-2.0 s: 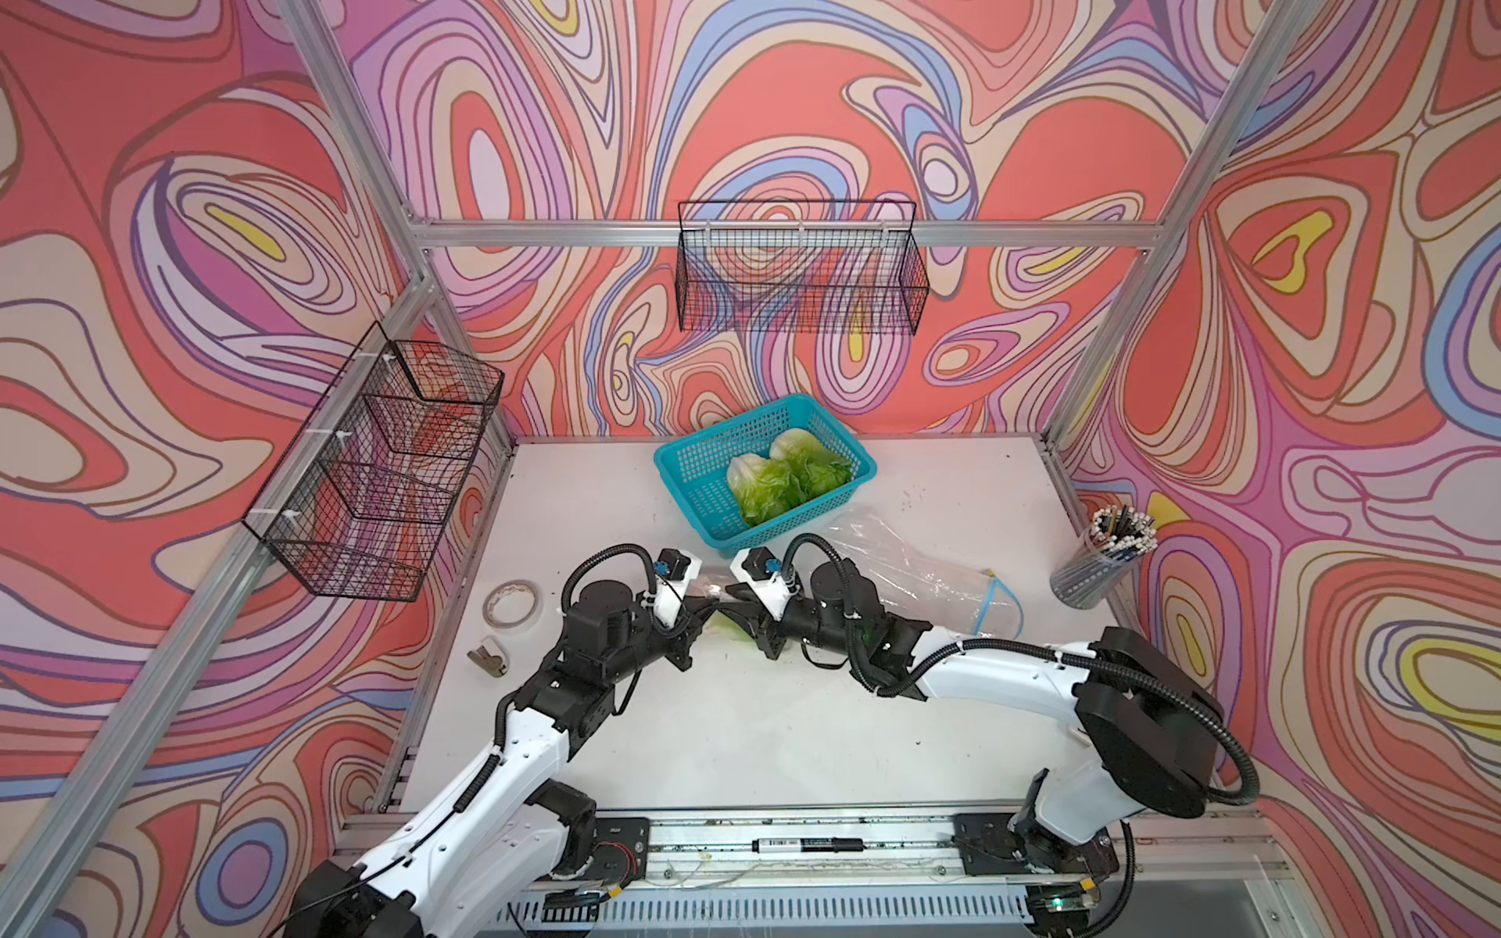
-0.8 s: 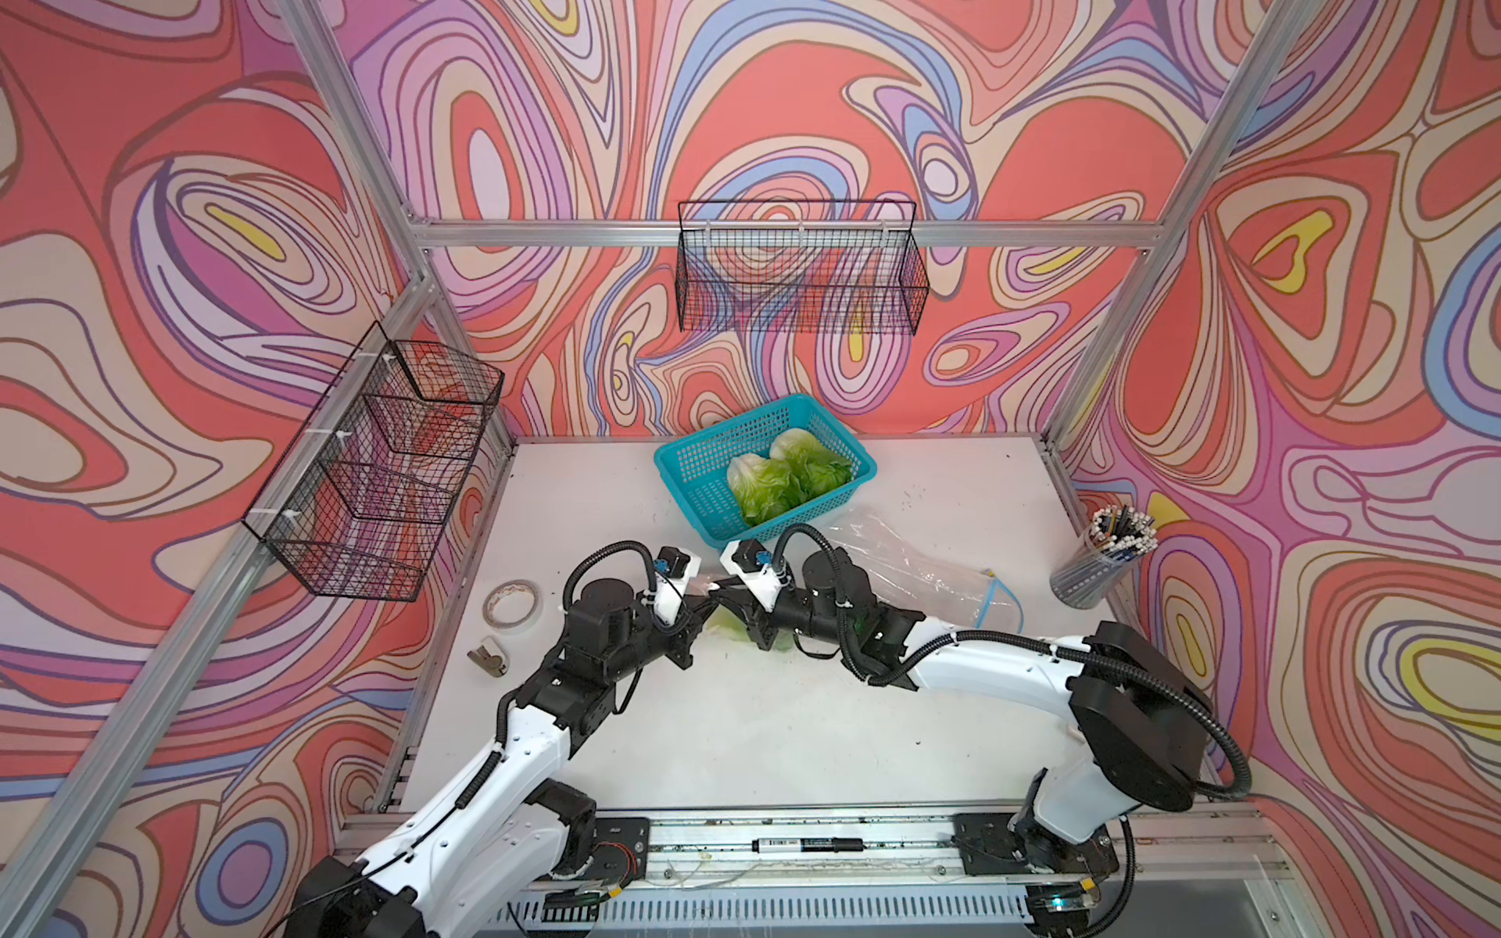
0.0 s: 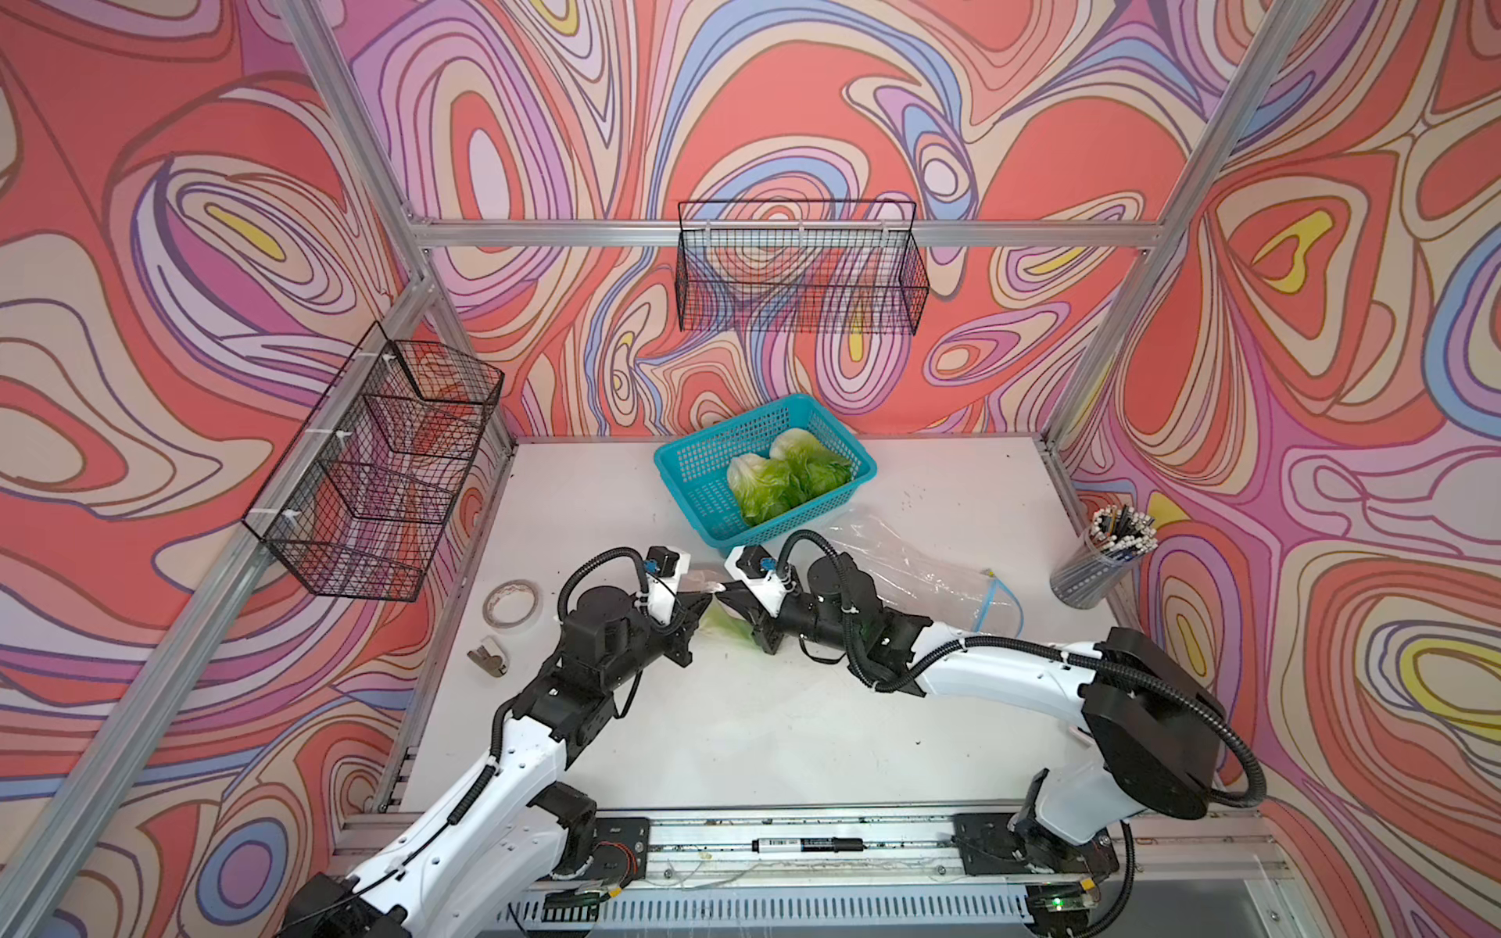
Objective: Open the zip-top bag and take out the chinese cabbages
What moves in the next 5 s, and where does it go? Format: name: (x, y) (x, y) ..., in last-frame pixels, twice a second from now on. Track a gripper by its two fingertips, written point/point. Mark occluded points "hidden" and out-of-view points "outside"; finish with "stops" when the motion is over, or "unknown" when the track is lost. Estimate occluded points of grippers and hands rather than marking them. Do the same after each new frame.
robot's left gripper: (708, 594)/(708, 594) (700, 591)/(713, 597) (699, 580)/(721, 594) (721, 580)/(730, 589) (725, 577)/(729, 582) (715, 573)/(723, 580) (717, 578)/(723, 584) (716, 582)/(719, 585) (718, 581)/(719, 581) (715, 572)/(715, 573) (700, 565)/(700, 565)

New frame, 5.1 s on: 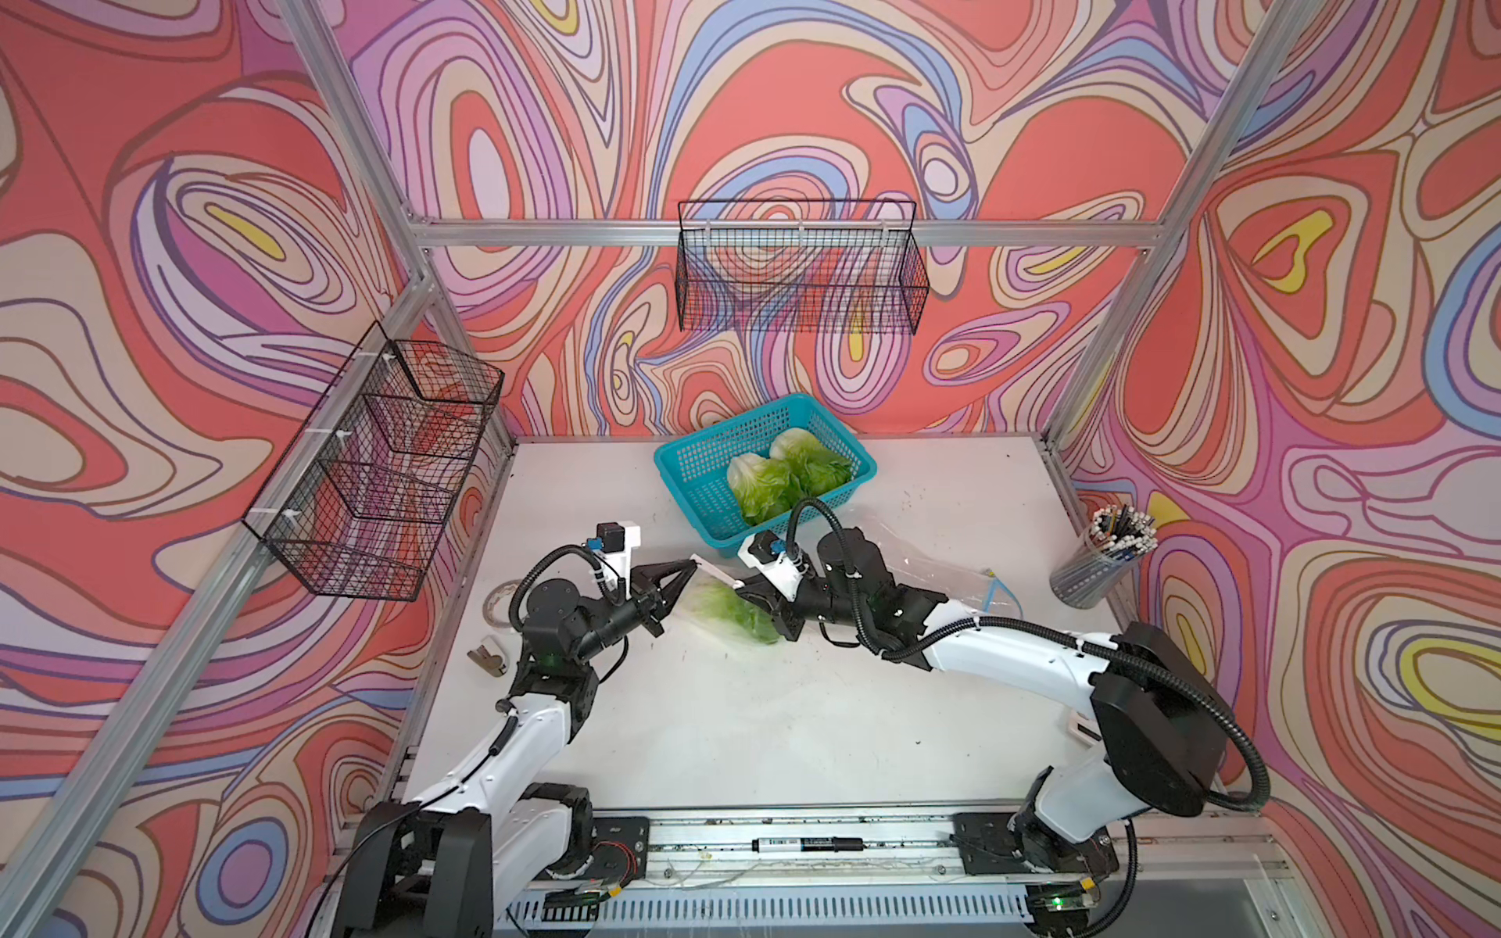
robot's left gripper: (694, 565)/(694, 565) (687, 559)/(702, 570) (706, 564)/(726, 580) (720, 572)/(720, 572) (704, 569)/(704, 569) (667, 564)/(667, 564) (677, 564)/(678, 564) (688, 565)/(689, 565) (702, 578)/(703, 578) stops
robot's right gripper: (739, 591)/(740, 590) (740, 594)/(741, 593) (737, 595)/(738, 594) (739, 592)/(739, 591) (756, 596)/(757, 595) (791, 614)/(792, 613) (795, 618)/(796, 617) (785, 611)/(786, 611) (786, 621)/(787, 620) (789, 629)/(794, 624) (790, 629)/(801, 618)

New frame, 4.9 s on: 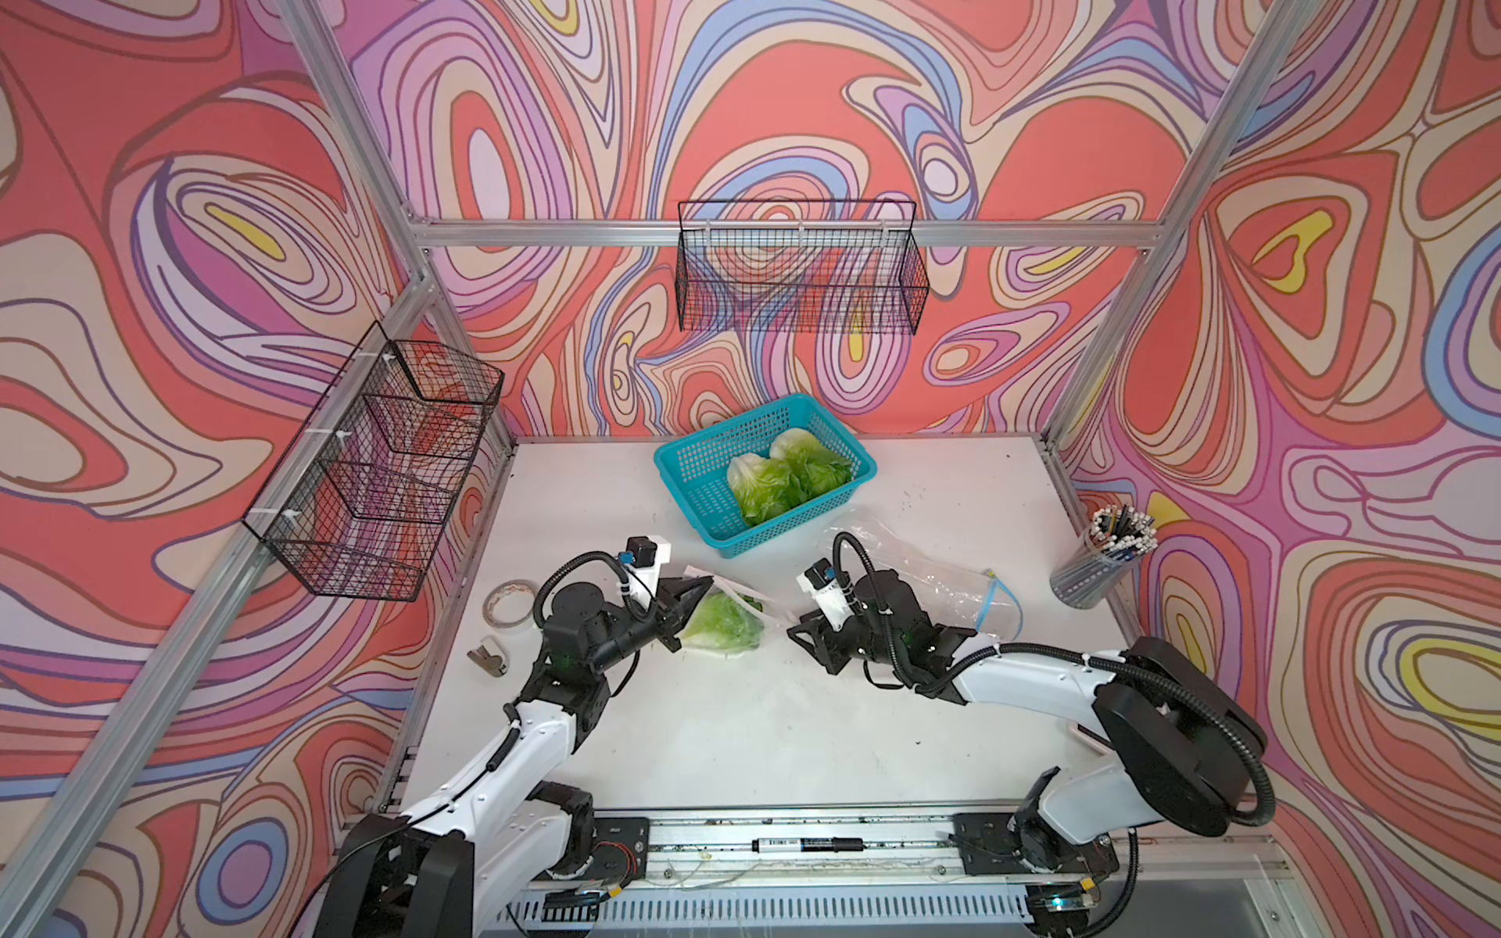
clear zip-top bag with pink zipper: (722, 612) (722, 612) (722, 612) (723, 613) (724, 614) (726, 614) (730, 614) (735, 615) (738, 617) (747, 617) (756, 622)
green and white chinese cabbage: (715, 621) (717, 623) (718, 624) (718, 625) (719, 626) (720, 626) (724, 625) (730, 625) (734, 626) (744, 626) (750, 630)
robot's left gripper: (711, 581)/(711, 581) (712, 583)/(713, 583) (711, 585)/(712, 585) (712, 586)/(712, 586) (713, 587)/(713, 587) (714, 587)/(715, 587) (716, 581)/(716, 581) (719, 581)/(719, 582) (725, 583)/(725, 583) (739, 588)/(743, 592) (766, 606)/(773, 615)
robot's right gripper: (789, 633)/(799, 623) (786, 616)/(795, 610) (771, 610)/(775, 609) (769, 616)/(773, 615) (772, 604)/(776, 605) (777, 605)/(782, 606) (798, 621)/(814, 615) (805, 639)/(820, 630) (801, 632)/(802, 631) (797, 622)/(798, 621) (804, 634)/(804, 634)

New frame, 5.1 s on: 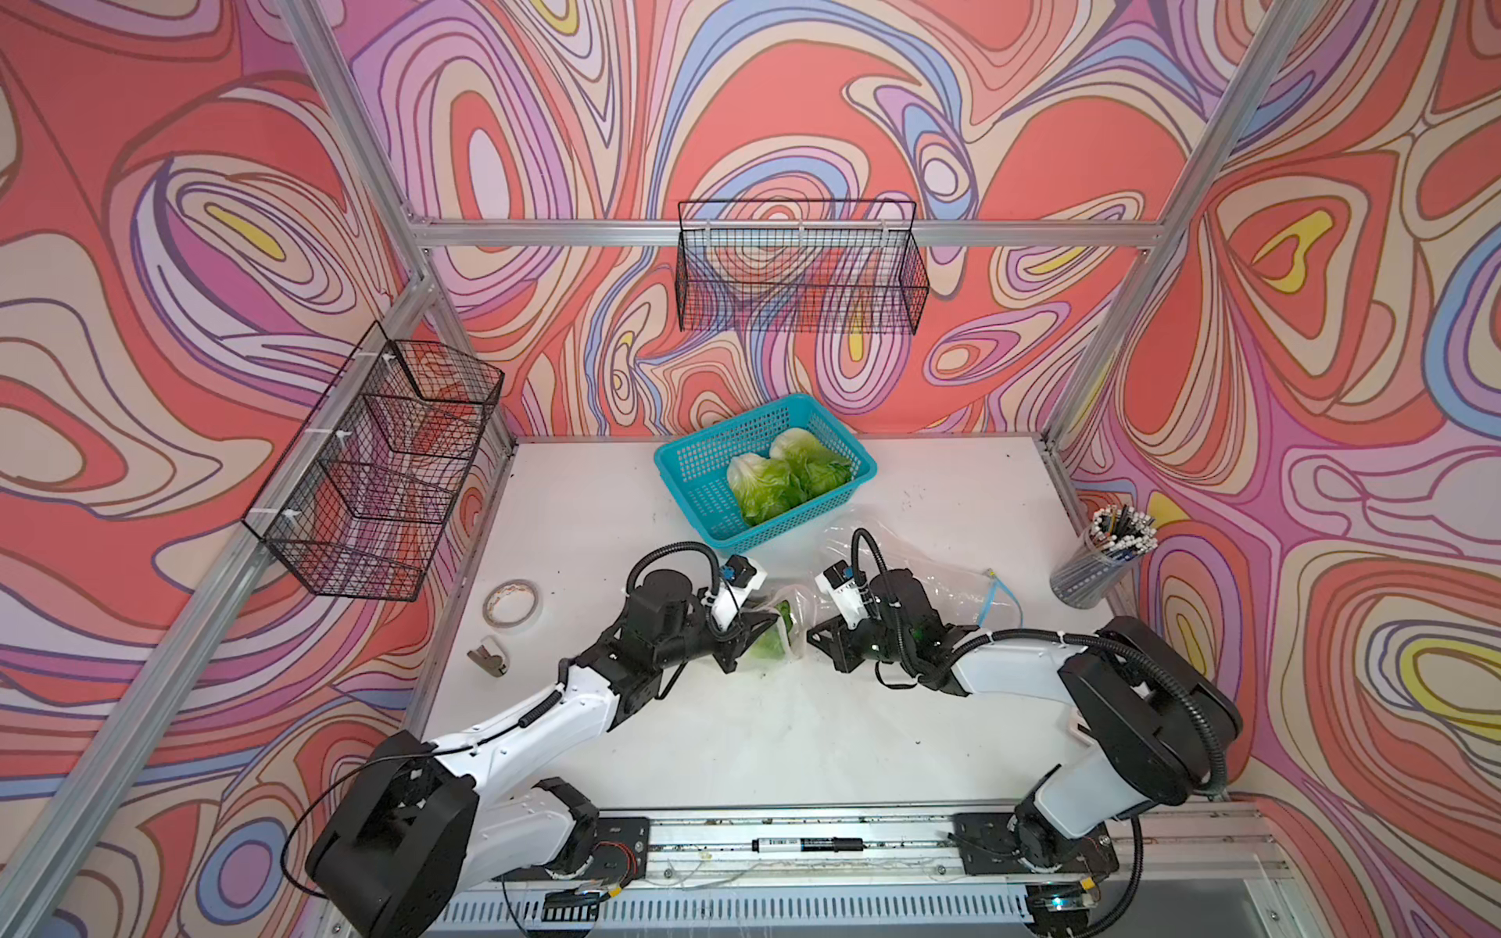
robot's right gripper: (806, 637)/(807, 636) (808, 646)/(817, 640) (809, 637)/(824, 629) (793, 622)/(805, 615) (781, 627)/(791, 621) (786, 638)/(794, 632) (785, 643)/(790, 636) (782, 647)/(787, 641) (767, 649)/(772, 644) (768, 640)/(769, 639) (773, 636)/(781, 628)

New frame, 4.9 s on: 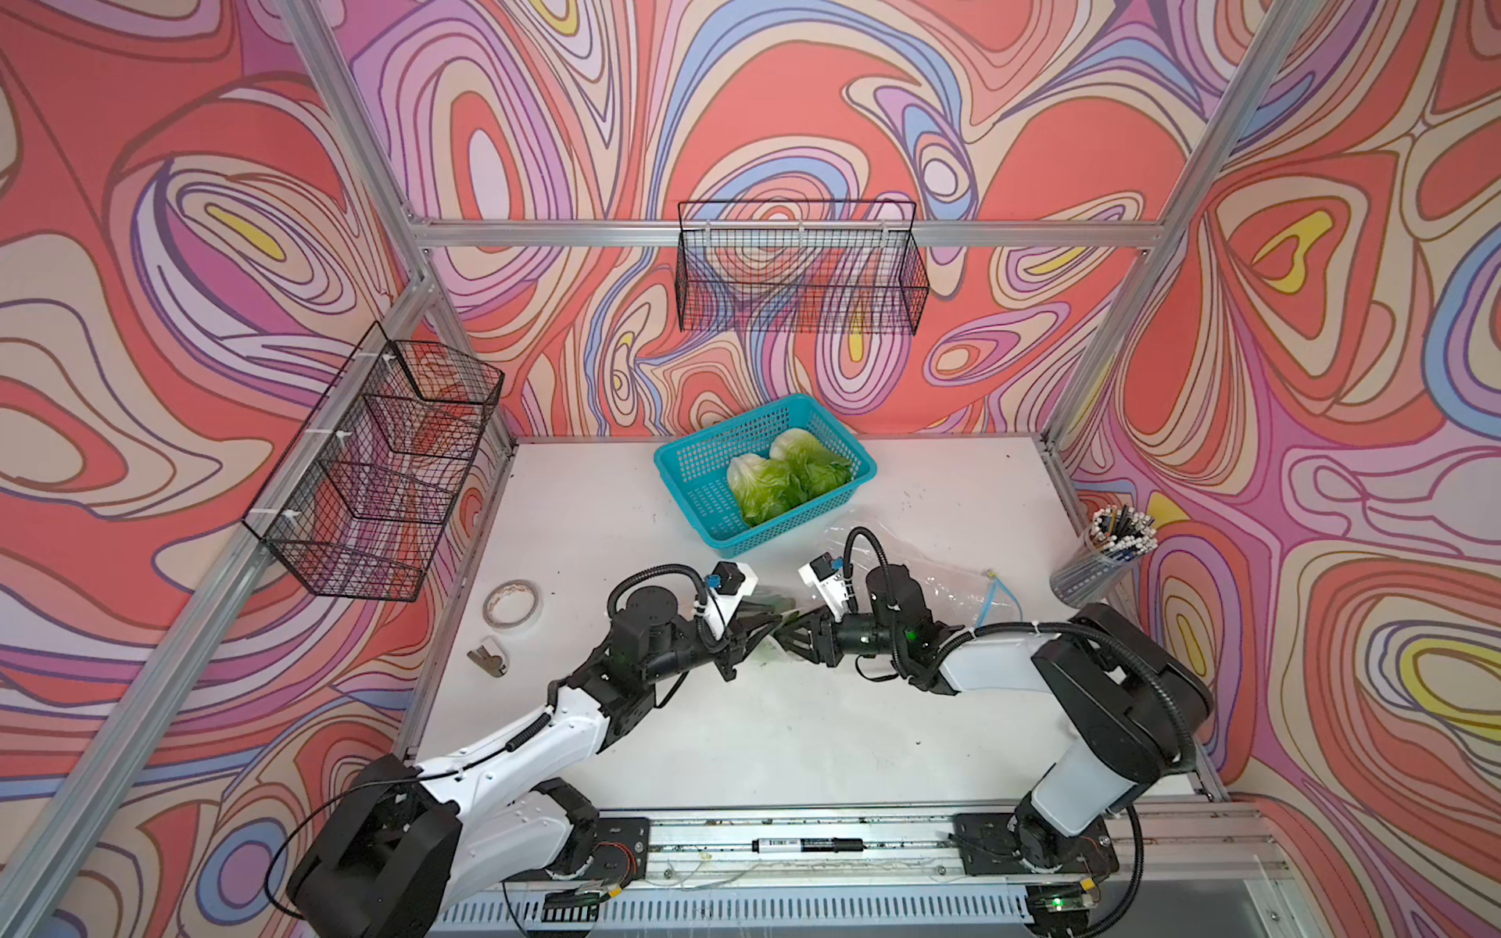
clear zip-top bag with pink zipper: (748, 624) (748, 624) (748, 624) (741, 624) (733, 625) (728, 625) (723, 623) stops
robot's left gripper: (775, 611)/(781, 620) (775, 614)/(781, 622) (778, 614)/(784, 622) (770, 607)/(786, 631) (681, 589)/(735, 620) (619, 628)/(675, 620) (638, 660)/(672, 632) (655, 647)/(669, 629) (668, 631)/(668, 630) (660, 630)/(660, 630) (648, 630)/(648, 630)
robot's right gripper: (772, 638)/(779, 632) (769, 644)/(779, 634) (757, 641)/(766, 634) (754, 633)/(754, 633) (756, 635)/(756, 635) (757, 631)/(757, 631) (757, 630)/(757, 630) (747, 628)/(747, 628) (750, 629)/(750, 629) (762, 632)/(762, 632) (769, 630)/(769, 630)

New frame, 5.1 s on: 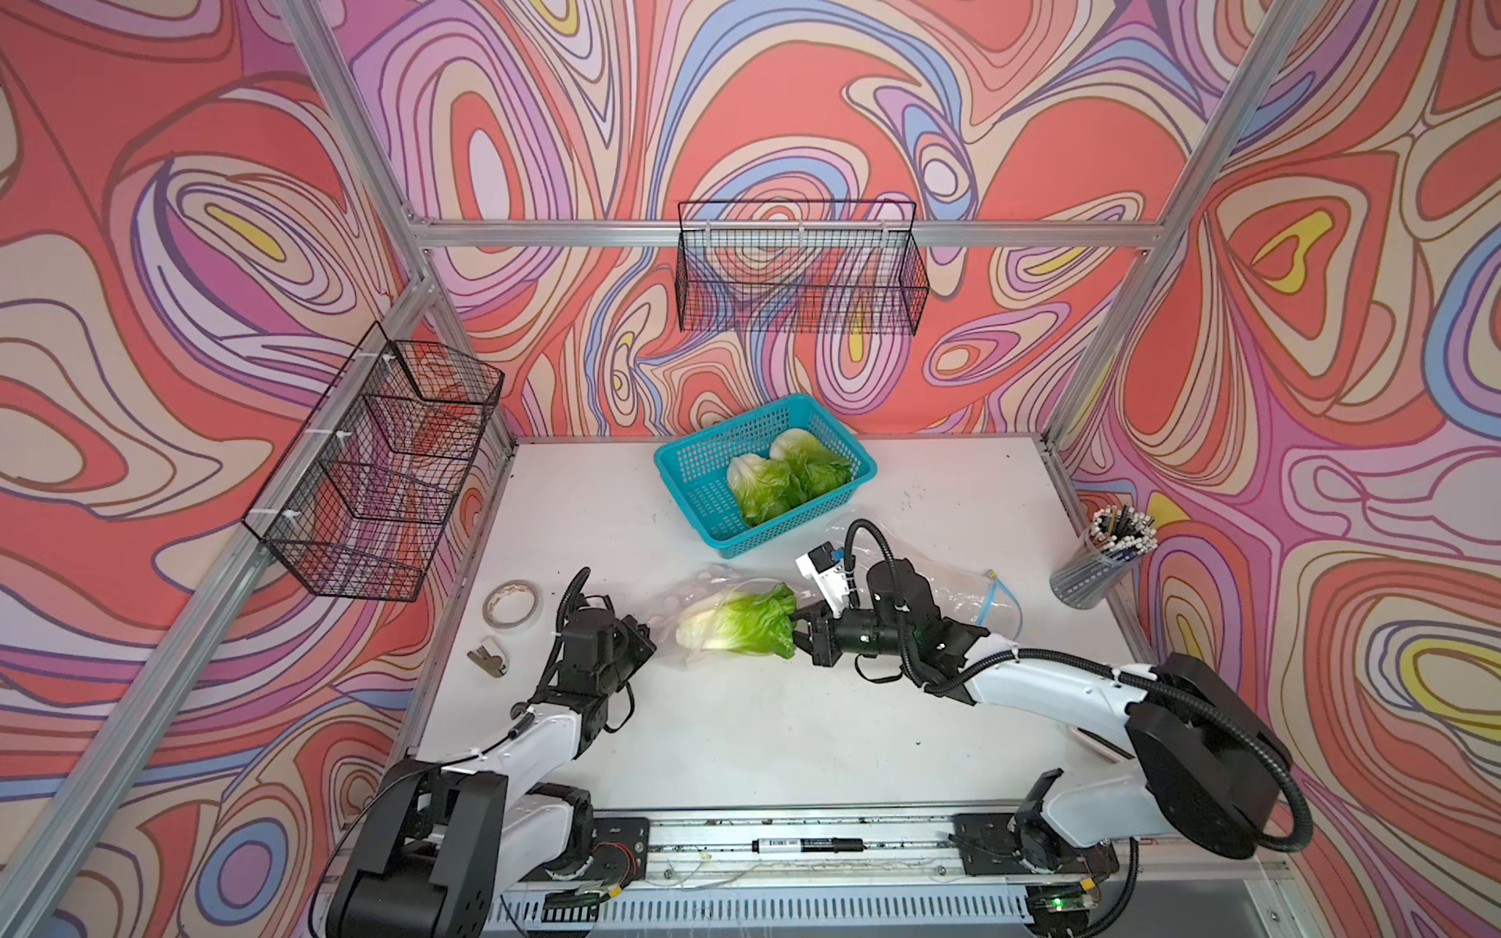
green and white chinese cabbage: (739, 624) (757, 584) (754, 520) (735, 487) (726, 486) (721, 489) stops
robot's right gripper: (771, 626)/(771, 626) (784, 602)/(784, 602) (779, 541)/(779, 541) (741, 495)/(741, 495) (719, 491)/(719, 491) (710, 490)/(710, 490) (709, 483)/(725, 492) (724, 466)/(746, 475) (710, 495)/(720, 498) (700, 492)/(700, 492) (715, 485)/(729, 490)

